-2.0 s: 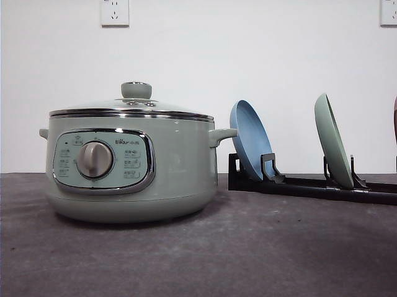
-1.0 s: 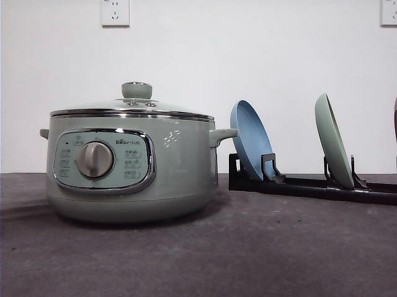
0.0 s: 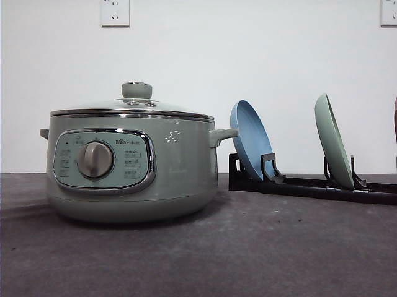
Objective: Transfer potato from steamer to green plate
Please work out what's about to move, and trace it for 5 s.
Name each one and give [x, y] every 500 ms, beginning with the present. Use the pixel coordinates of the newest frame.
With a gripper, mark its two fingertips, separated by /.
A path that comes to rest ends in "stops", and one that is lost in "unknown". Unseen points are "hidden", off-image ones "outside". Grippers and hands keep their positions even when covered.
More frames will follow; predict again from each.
green plate: [334, 142] [334, 142] [334, 142] [334, 142] [334, 142] [334, 142] [337, 107] [344, 57] [369, 24] [365, 33] [346, 92]
right gripper: outside outside outside [301, 25]/[347, 60] [295, 88]/[339, 106] [308, 96]/[329, 101] outside outside outside outside outside

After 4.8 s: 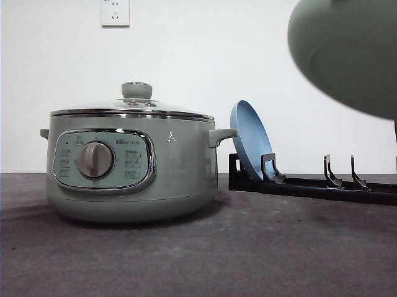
green plate: [354, 54] [335, 148] [320, 227] [321, 240] [321, 244] stops
left gripper: outside outside outside outside outside outside outside outside outside [86, 56]/[136, 39] [112, 85]/[159, 72]
right gripper: outside outside [264, 225]/[274, 211] [247, 207]/[271, 191] [267, 74]/[296, 71] outside outside outside outside outside outside

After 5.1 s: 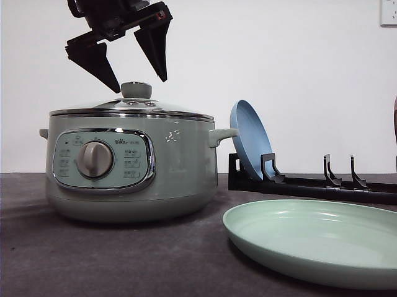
glass steamer lid: [132, 105] [132, 105] [132, 105] [131, 85] [123, 67] [81, 66] [31, 70] [16, 71] stops
left gripper: [118, 93]/[165, 81] [122, 96]/[157, 90] [123, 97]/[152, 95] [121, 73]/[151, 70] [111, 49]/[142, 49] [68, 47]/[99, 49] [17, 52]/[45, 55] [0, 54]/[26, 56] stops
right gripper: outside outside outside outside outside outside outside [214, 0]/[256, 32] [162, 32]/[205, 60] [107, 109]/[151, 120] [110, 133]/[147, 137]

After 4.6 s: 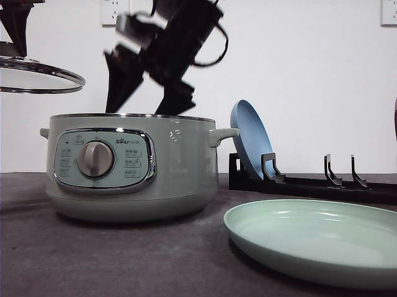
brown potato: hidden hidden hidden [138, 92] hidden hidden [363, 149] [336, 198] [339, 224] stops
right gripper: [104, 121]/[149, 128] [111, 135]/[147, 138] [117, 149]/[145, 148] [123, 90]/[155, 84] outside outside [336, 147]/[388, 139] [305, 197]/[352, 186] [310, 223]/[355, 210] [286, 120]/[357, 134] outside

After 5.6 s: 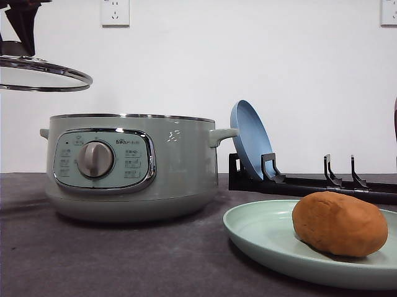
glass steamer lid: [21, 71] [59, 68] [107, 63] [123, 73] [125, 90] [128, 98] [130, 102] [133, 104] stops
left gripper: [3, 54]/[33, 56] [45, 51]/[75, 52] [94, 43]/[125, 44] [110, 54]/[142, 54] [114, 72]/[145, 72] [118, 83]/[148, 83] [121, 92]/[150, 91] [124, 96]/[152, 94] [126, 98]/[154, 96] [120, 87]/[152, 84] [89, 16]/[135, 0]

